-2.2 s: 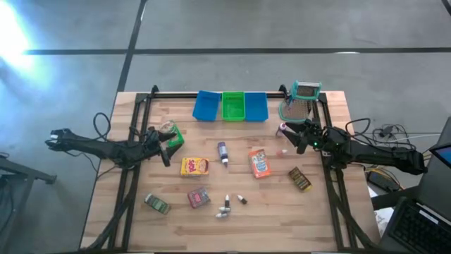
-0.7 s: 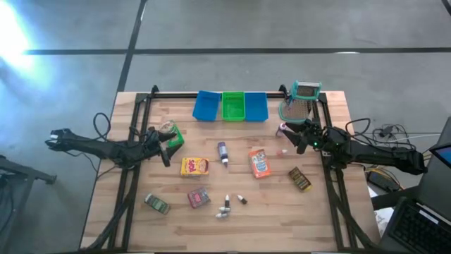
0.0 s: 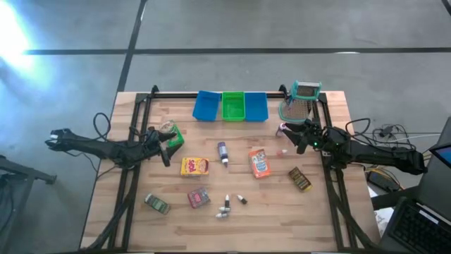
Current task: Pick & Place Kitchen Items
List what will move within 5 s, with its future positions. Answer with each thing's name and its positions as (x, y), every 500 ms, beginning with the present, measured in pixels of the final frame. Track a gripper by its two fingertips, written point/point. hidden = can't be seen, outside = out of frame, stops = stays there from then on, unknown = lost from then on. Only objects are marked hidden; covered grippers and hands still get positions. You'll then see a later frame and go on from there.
robot's right gripper: (282, 130)/(284, 124) (282, 130)/(284, 124) (282, 129)/(285, 122) (289, 123)/(290, 115) (298, 119)/(297, 110) (287, 121)/(287, 109) (281, 120)/(282, 110) (278, 127)/(280, 118) (275, 127)/(278, 120) (283, 138)/(287, 132) (289, 137)/(293, 132)

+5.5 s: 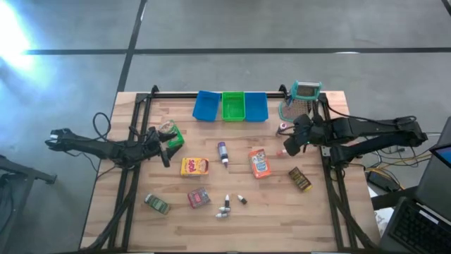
robot's right gripper: (289, 134)/(293, 130) (284, 129)/(290, 126) (281, 126)/(288, 122) (280, 127)/(286, 124) (279, 127)/(284, 124) (279, 128)/(286, 125) (279, 128)/(283, 126) stops

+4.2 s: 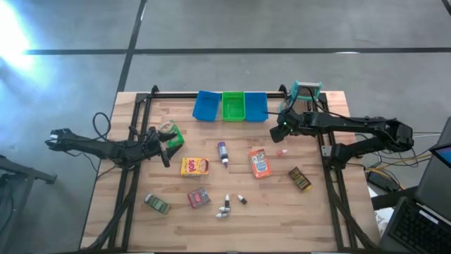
robot's right gripper: (279, 128)/(283, 126) (278, 129)/(283, 127) (273, 126)/(277, 123) (266, 114)/(270, 112) (262, 104)/(265, 101) (257, 93)/(260, 90) (253, 91)/(256, 88) (255, 95)/(258, 92) stops

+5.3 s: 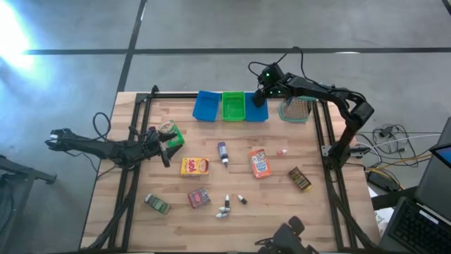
robot's right gripper: (255, 94)/(261, 89) (254, 96)/(258, 91) (264, 113)/(265, 108) (270, 132)/(271, 129) (272, 150)/(274, 145) (274, 158)/(278, 150) (263, 159)/(267, 150) (258, 173)/(260, 161) (256, 178)/(261, 165) (251, 169)/(260, 161) (245, 168)/(252, 158)

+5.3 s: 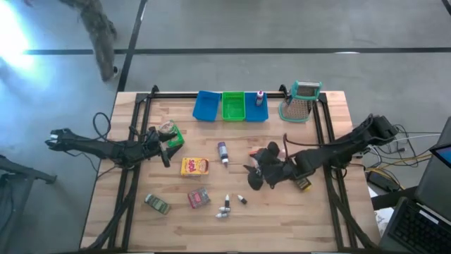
robot's right gripper: (244, 164)/(250, 155) (246, 162)/(258, 152) (252, 165)/(268, 156) (253, 169)/(270, 162) (252, 172)/(268, 165) stops

